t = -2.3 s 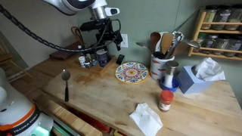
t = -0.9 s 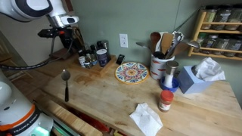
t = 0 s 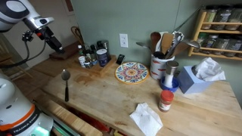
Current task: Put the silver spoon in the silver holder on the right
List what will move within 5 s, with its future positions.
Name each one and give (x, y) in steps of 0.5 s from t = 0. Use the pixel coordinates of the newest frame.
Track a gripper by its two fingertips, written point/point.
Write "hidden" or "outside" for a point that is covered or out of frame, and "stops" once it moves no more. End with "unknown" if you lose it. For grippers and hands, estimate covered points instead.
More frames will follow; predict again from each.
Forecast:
gripper: (65, 53)/(61, 54) (64, 55)/(60, 55) (55, 61)/(55, 61) (52, 61)/(54, 61) (53, 61)/(55, 61) (55, 65)/(58, 66) (58, 68)/(61, 69) (64, 70)/(66, 71) (67, 71)/(68, 71) (66, 70)/(67, 70) (64, 69)/(66, 71)

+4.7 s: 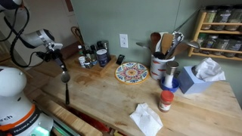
silver slotted spoon with black handle: (67, 86) (67, 86) (67, 86) (67, 85) (67, 75) (70, 59) (75, 46) (78, 41) (88, 39) (103, 37) (114, 31)
gripper: (66, 70)/(67, 70) (63, 70)/(66, 72) (63, 72)/(65, 74) (67, 74)/(67, 74) (67, 67)/(67, 67) (64, 47)/(65, 47) (69, 31)/(69, 31) (70, 25)/(70, 25) (77, 22)/(77, 22) (95, 17)/(95, 17) (105, 10)/(105, 10)

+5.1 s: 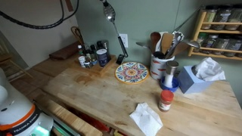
silver slotted spoon with black handle: (116, 29) (120, 26) (127, 24) (138, 23) (149, 22) (155, 26) (156, 35) (157, 44) (156, 48) (155, 52) (154, 55)
gripper: (108, 6)/(108, 6) (115, 0)/outside outside outside outside outside (156, 11)/(157, 10) (154, 21)/(154, 21) (152, 34)/(153, 33) (152, 39)/(153, 38) (149, 33)/(152, 24)

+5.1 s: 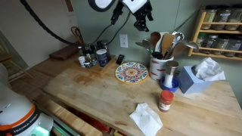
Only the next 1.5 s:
gripper: (147, 31)/(151, 21) (132, 21)/(132, 9) (114, 17)/(111, 8) (107, 18)/(101, 10)

